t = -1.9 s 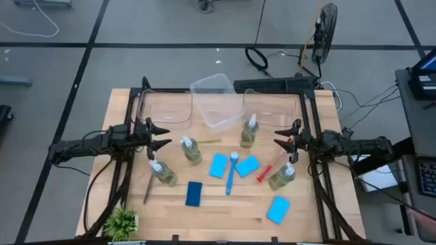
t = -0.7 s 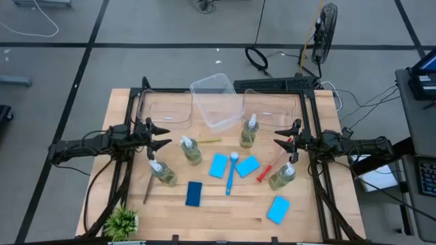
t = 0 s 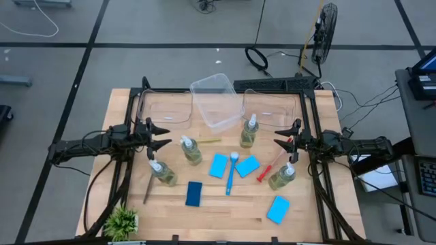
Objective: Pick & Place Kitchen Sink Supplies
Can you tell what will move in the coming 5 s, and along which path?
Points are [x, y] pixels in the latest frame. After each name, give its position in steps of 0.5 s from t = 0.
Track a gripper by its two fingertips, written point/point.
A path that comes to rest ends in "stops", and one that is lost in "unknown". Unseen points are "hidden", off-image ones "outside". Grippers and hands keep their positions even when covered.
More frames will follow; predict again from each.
robot's right gripper: [273, 141]/[274, 134] [273, 140]/[274, 134] [283, 127]/[283, 121] [272, 130]/[274, 124] [261, 128]/[263, 120] [252, 128]/[259, 116] [244, 126]/[250, 114] [242, 124]/[246, 116] [243, 120]/[244, 117] [247, 111]/[249, 108] [257, 110]/[256, 107]

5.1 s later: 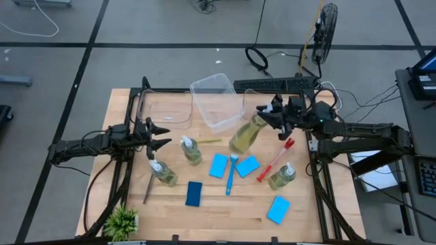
green soap pump bottle: [249, 132] [255, 137] [261, 142] [248, 132] [236, 122] [229, 117] stops
robot's left gripper: [171, 132]/[171, 140] [170, 130]/[171, 138] [166, 123]/[164, 129] [158, 109]/[158, 112] [161, 103]/[160, 107] [191, 97]/[195, 103] [216, 103]/[219, 110] [225, 105]/[229, 117] [229, 104]/[234, 116] stops
robot's right gripper: [258, 111]/[257, 107] [262, 121]/[259, 117] [270, 122]/[266, 118] [258, 114]/[255, 111] [237, 98]/[236, 95] [226, 97]/[225, 94] stops

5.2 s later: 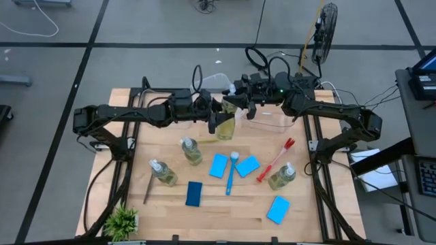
green soap pump bottle: [228, 115] [228, 114] [227, 113] [225, 105] [222, 94] [220, 82] [217, 78] [217, 82] stops
robot's left gripper: [231, 105]/[234, 113] [232, 105]/[233, 112] [230, 102]/[233, 107] [226, 94]/[230, 99] [215, 75]/[220, 78] [214, 68]/[220, 72] [217, 69]/[223, 73] [217, 73]/[223, 77] [218, 74]/[224, 79] [217, 75]/[223, 80] [216, 76]/[222, 82]
robot's right gripper: [223, 99]/[222, 95] [223, 99]/[222, 95] [222, 99]/[222, 91] [224, 95]/[224, 86] [237, 94]/[237, 85] [238, 97]/[238, 88] stops

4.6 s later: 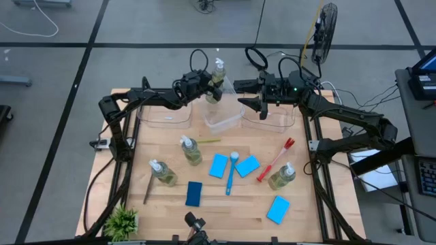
robot's left gripper: [216, 75]/[223, 80] [216, 76]/[223, 82] [215, 75]/[223, 83] [215, 73]/[224, 81] [216, 76]/[224, 84] [215, 74]/[225, 83] [212, 66]/[223, 76] [206, 66]/[217, 78] [199, 90]/[209, 104] [195, 111]/[203, 127] [190, 125]/[198, 142]

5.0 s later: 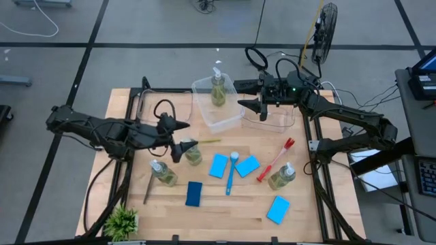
green soap pump bottle: [191, 151] [191, 151] [191, 151] [191, 151] [191, 151] [191, 151] [191, 151] [190, 151] [189, 151] [192, 149] [198, 144]
robot's left gripper: [190, 125]/[198, 142] [177, 126]/[185, 141] [176, 135]/[185, 149] [180, 138]/[190, 152] [185, 136]/[194, 151] [187, 131]/[197, 146] [188, 131]/[199, 146] [191, 135]/[197, 144] [194, 140]/[197, 144] [197, 135]/[200, 139] [200, 128]/[203, 131]

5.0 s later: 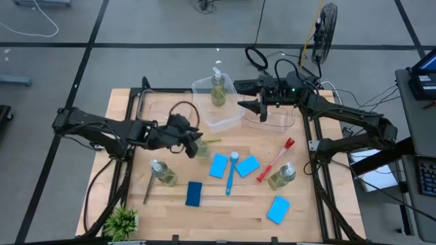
green soap pump bottle: [198, 144] [203, 135] [209, 126] [209, 123] [198, 117] [193, 110] [201, 113] [202, 114] [203, 113] [203, 112] [205, 105]
robot's left gripper: [200, 128]/[203, 131] [207, 108]/[210, 111] [208, 97]/[210, 100] [208, 95]/[210, 98] [209, 95]/[210, 96] [209, 93]/[209, 94] [208, 90]/[208, 91] [209, 89]/[210, 91] [208, 88]/[209, 90] [208, 87]/[209, 90] [195, 76]/[203, 87]
robot's right gripper: [237, 104]/[237, 94] [232, 123]/[230, 111] [225, 122]/[225, 106] [208, 123]/[208, 107] [201, 130]/[201, 115] [201, 125]/[201, 110] [198, 122]/[201, 105] [196, 120]/[198, 106] [196, 118]/[197, 106] [196, 116]/[198, 104] [199, 108]/[201, 97]

